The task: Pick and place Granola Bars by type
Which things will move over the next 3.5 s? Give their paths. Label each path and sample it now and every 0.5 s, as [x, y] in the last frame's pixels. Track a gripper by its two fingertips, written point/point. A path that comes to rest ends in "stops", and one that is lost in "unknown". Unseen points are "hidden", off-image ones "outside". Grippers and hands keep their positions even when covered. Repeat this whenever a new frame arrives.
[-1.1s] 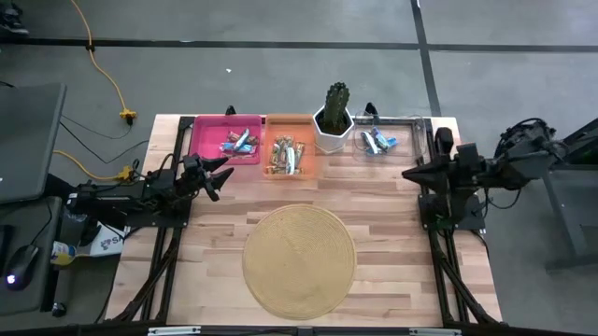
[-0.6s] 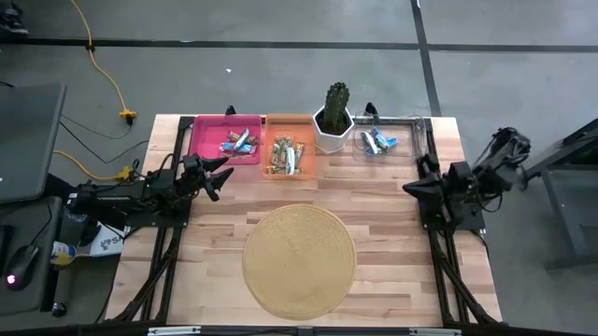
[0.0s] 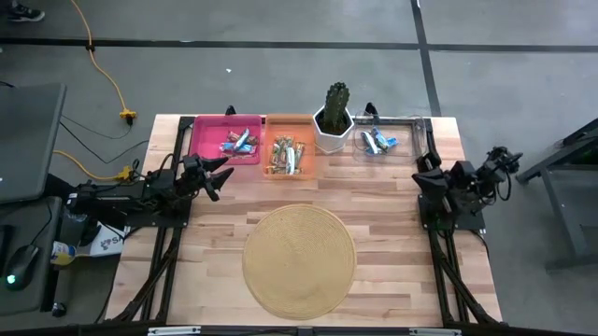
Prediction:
robot's right gripper: [414, 176]/[414, 176] [408, 179]/[408, 179] [393, 186]/[393, 186] [390, 183]/[390, 183] [384, 187]/[384, 187] [377, 204]/[377, 204] stops

